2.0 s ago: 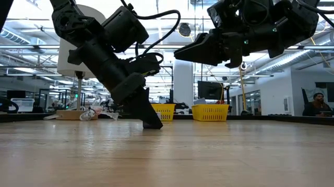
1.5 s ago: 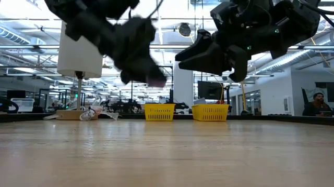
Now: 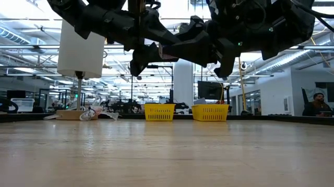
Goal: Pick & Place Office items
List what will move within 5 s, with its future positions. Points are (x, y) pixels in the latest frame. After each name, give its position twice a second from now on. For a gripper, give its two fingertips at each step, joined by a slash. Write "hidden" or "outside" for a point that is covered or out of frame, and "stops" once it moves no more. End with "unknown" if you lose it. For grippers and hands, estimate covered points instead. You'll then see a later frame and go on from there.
small red and white box: (168, 51) (170, 55) (182, 52) (201, 53) (207, 68) (205, 87) hidden hidden hidden hidden hidden
robot's left gripper: (178, 57)/(180, 44) (176, 50)/(178, 34) (146, 28)/(144, 11) (108, 44)/(105, 35) (97, 60)/(94, 51) (96, 63)/(95, 56) stops
robot's right gripper: (167, 49)/(164, 44) (168, 54)/(165, 50) (174, 50)/(172, 48) (198, 46)/(198, 48) (206, 64)/(208, 66) (199, 89)/(202, 91) (199, 93)/(204, 95) (202, 81)/(206, 85) (230, 43)/(228, 51) (250, 47)/(247, 54) (260, 52)/(254, 59)

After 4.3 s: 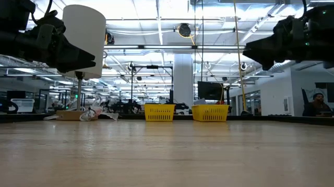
robot's right gripper: (246, 44)/(242, 51) (259, 48)/(253, 55) (266, 53)/(257, 61) (284, 46)/(269, 56) (321, 19)/(293, 31) (289, 43)/(271, 50) (285, 46)/(270, 54) stops

